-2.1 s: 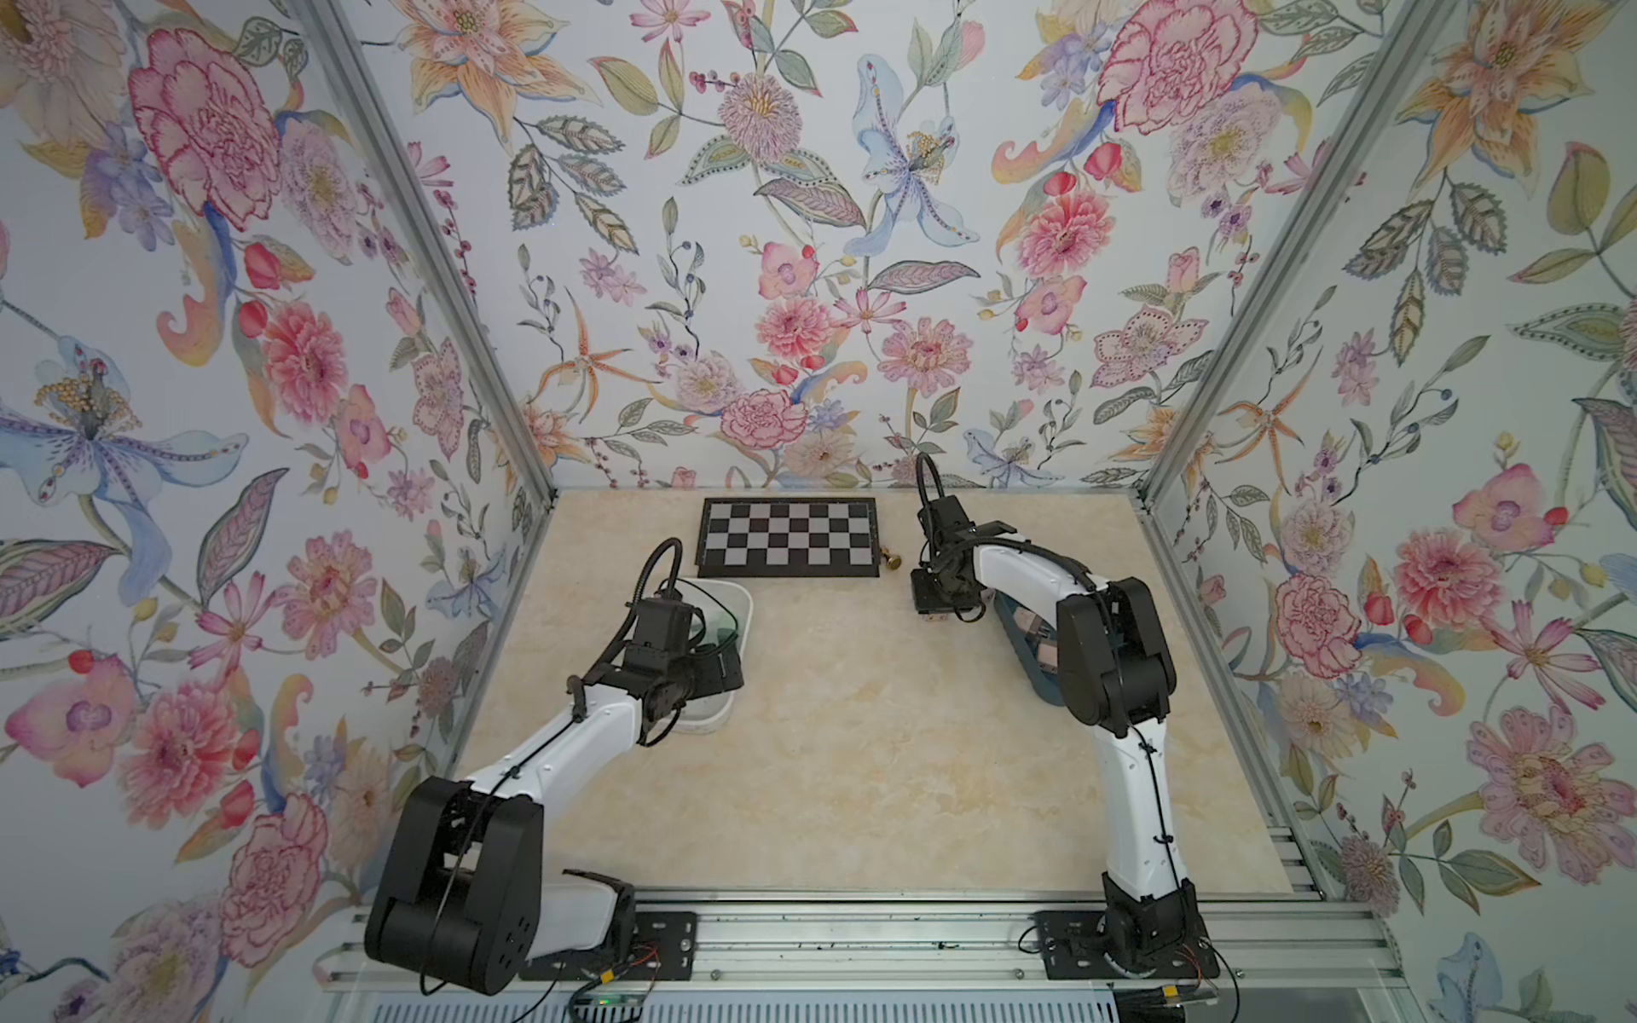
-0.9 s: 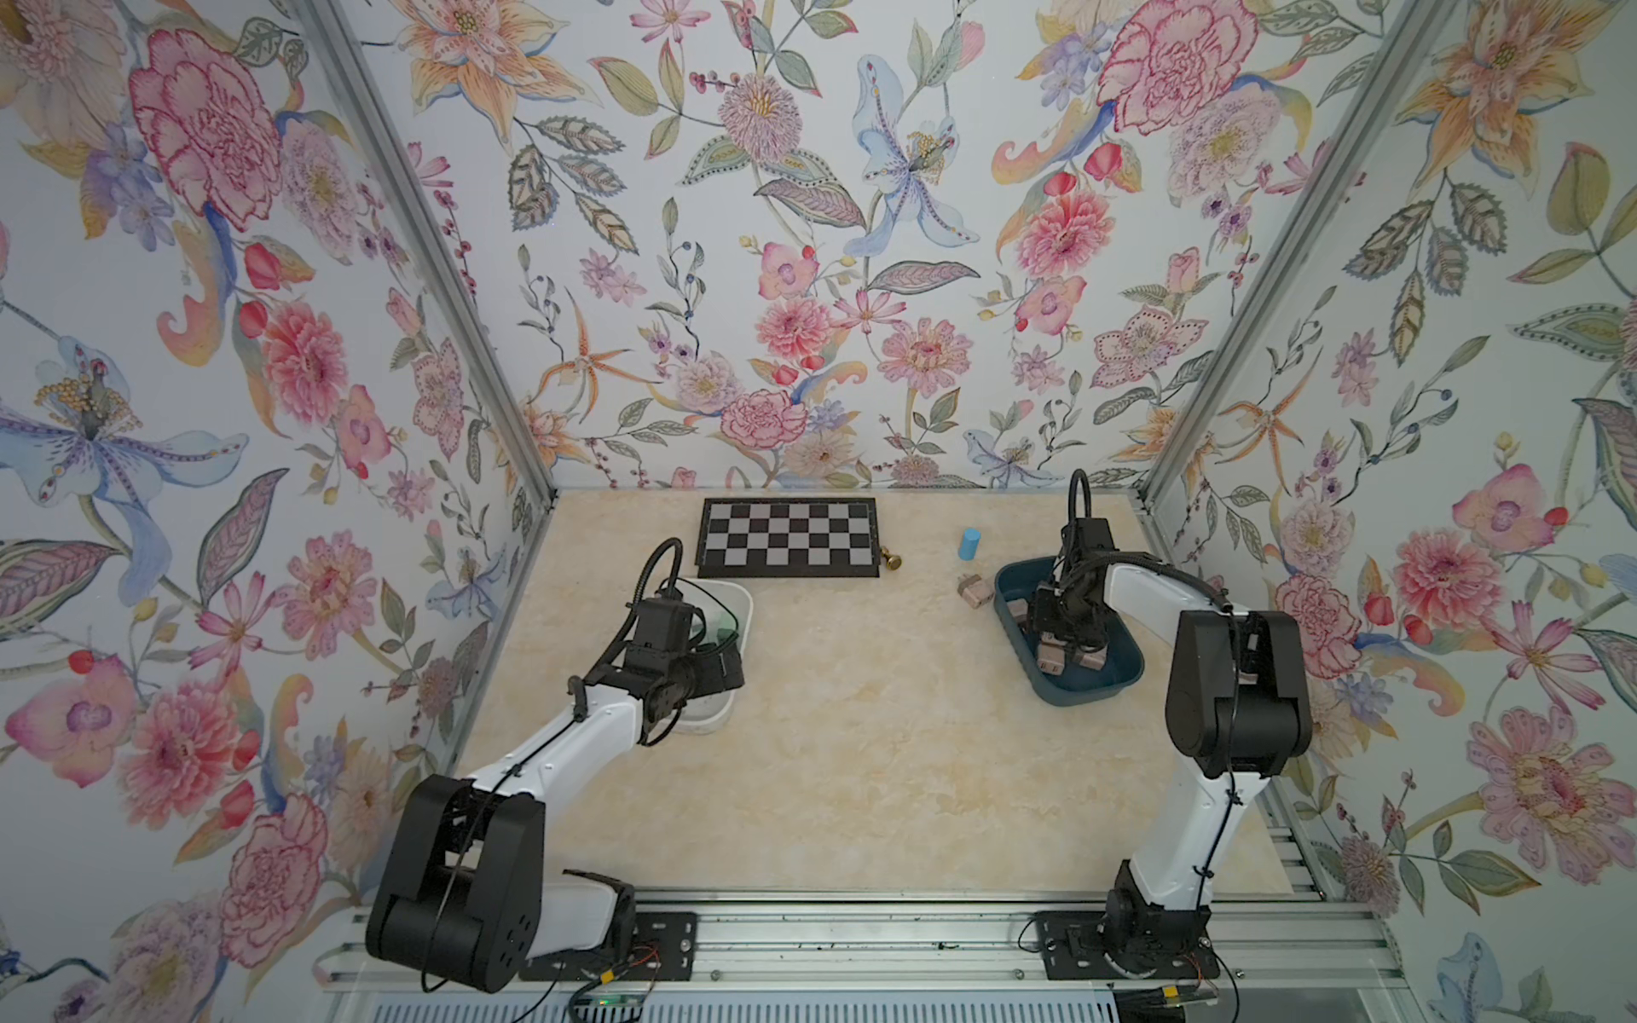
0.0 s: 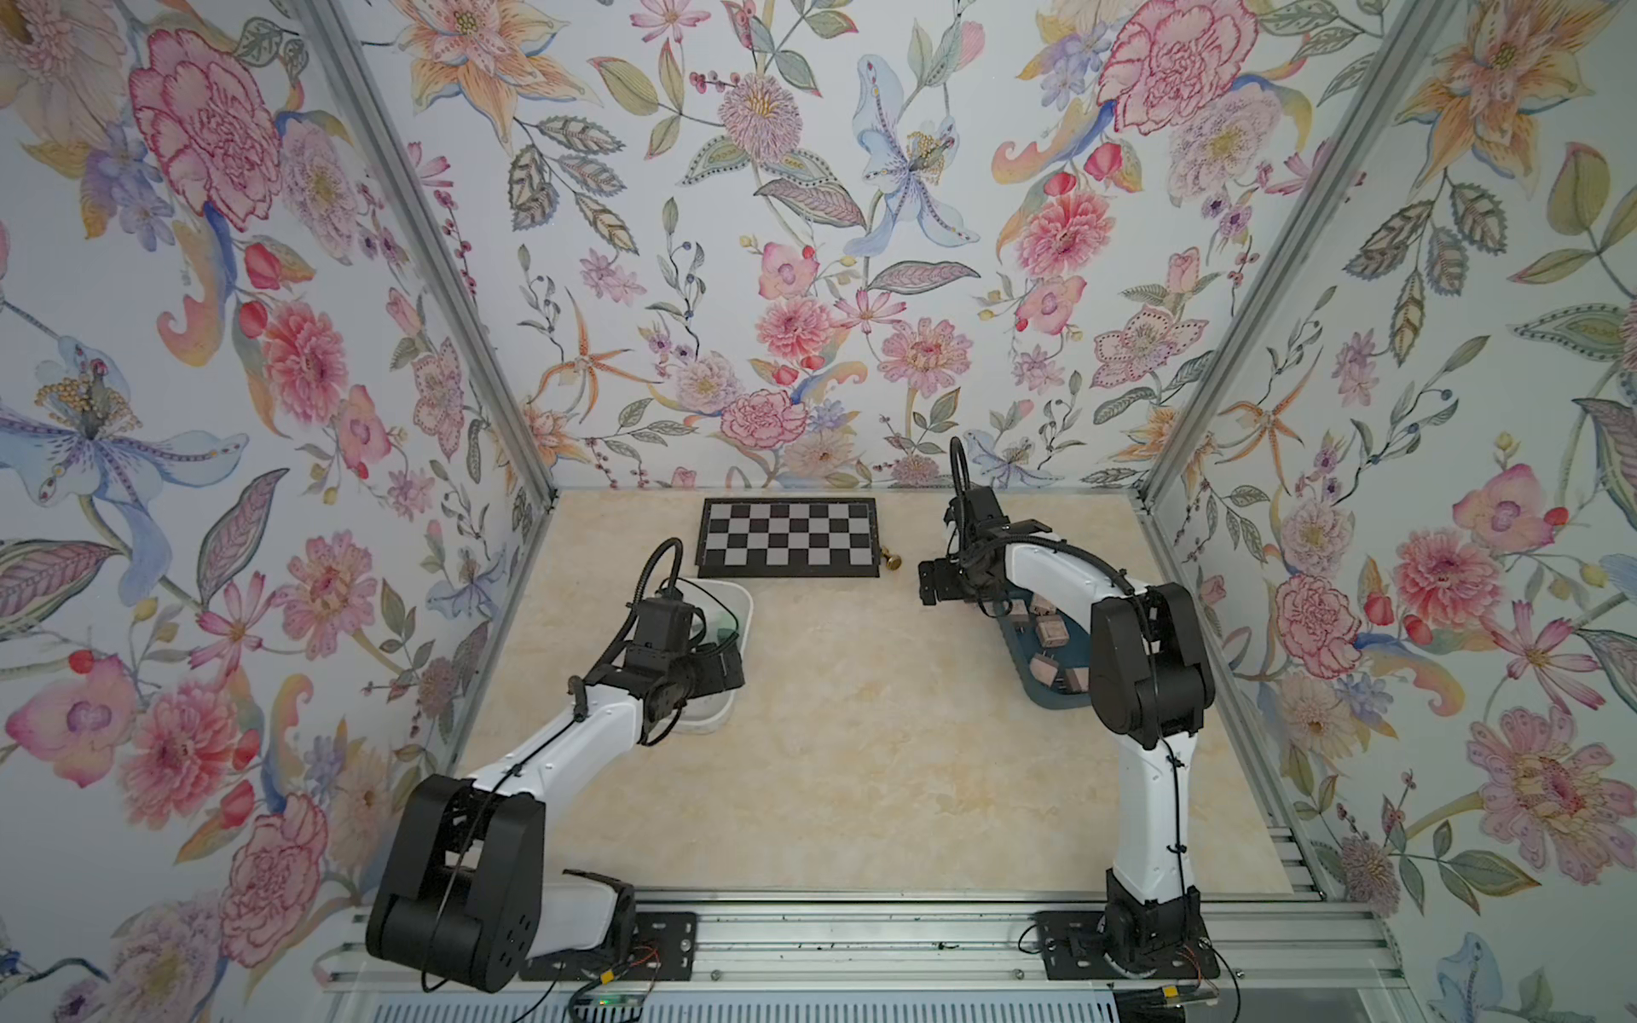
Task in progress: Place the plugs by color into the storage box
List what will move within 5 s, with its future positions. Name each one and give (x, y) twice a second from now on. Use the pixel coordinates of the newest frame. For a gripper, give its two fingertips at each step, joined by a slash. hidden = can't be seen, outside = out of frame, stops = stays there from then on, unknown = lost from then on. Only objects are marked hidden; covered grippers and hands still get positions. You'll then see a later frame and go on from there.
pink plug: (1051, 629) (1080, 632) (1082, 632) (1082, 632) (1082, 632) (1080, 638) (1085, 644) (1095, 649) stops
robot's right gripper: (923, 592)/(973, 590) (949, 589)/(1001, 588) (954, 590)/(987, 587) (960, 590)/(981, 588) (1006, 562)/(1030, 563) (1052, 615)/(1077, 620) (1042, 635)/(1066, 640) (1032, 633)/(1084, 642) (1101, 599)/(1159, 621) (1096, 603)/(1139, 621) (1078, 597)/(1118, 614)

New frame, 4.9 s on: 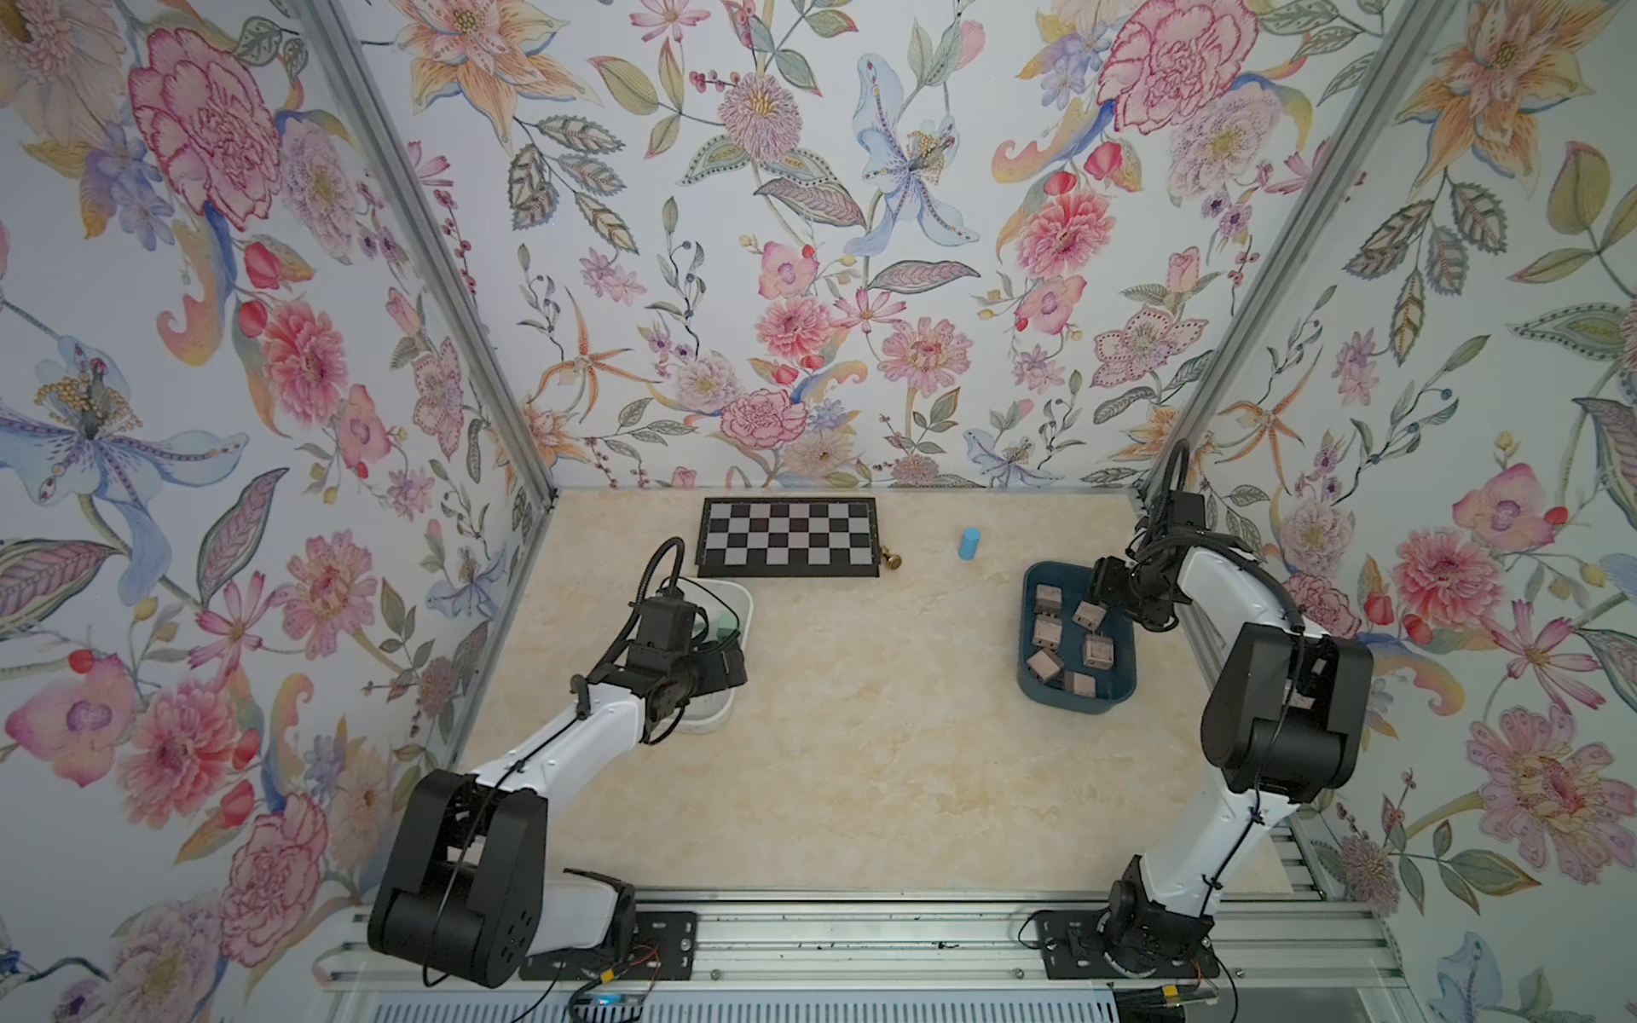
dark teal storage box: (1077, 637) (1077, 637) (1034, 619) (987, 606) (922, 623) (859, 655) (880, 651) stops
white storage box: (701, 655) (701, 655) (701, 655) (701, 655) (701, 655) (701, 655) (756, 647) (776, 643) stops
pink plug: (1087, 616) (1087, 614) (1046, 592) (1004, 576) (941, 590) hidden (913, 627) stops
pink plug: (1097, 652) (1097, 652) hidden hidden hidden hidden (903, 657) stops
robot's left gripper: (683, 671)/(742, 657) (684, 671)/(743, 657) (687, 672)/(746, 658) (686, 672)/(745, 658) (686, 670)/(745, 656) (696, 664)/(753, 652) (788, 651)/(839, 644) (807, 615)/(861, 612) (587, 601)/(655, 583) (568, 637)/(636, 628) (588, 623)/(656, 623)
robot's right gripper: (1083, 597)/(1122, 613) (1082, 612)/(1138, 644) (1063, 630)/(1102, 662) (1000, 635)/(1021, 647) (940, 672)/(961, 678) (862, 707)/(909, 707) (925, 649)/(979, 659) (959, 653)/(1017, 664) (1031, 622)/(1092, 634) (1038, 626)/(1100, 631) (1039, 645)/(1102, 646)

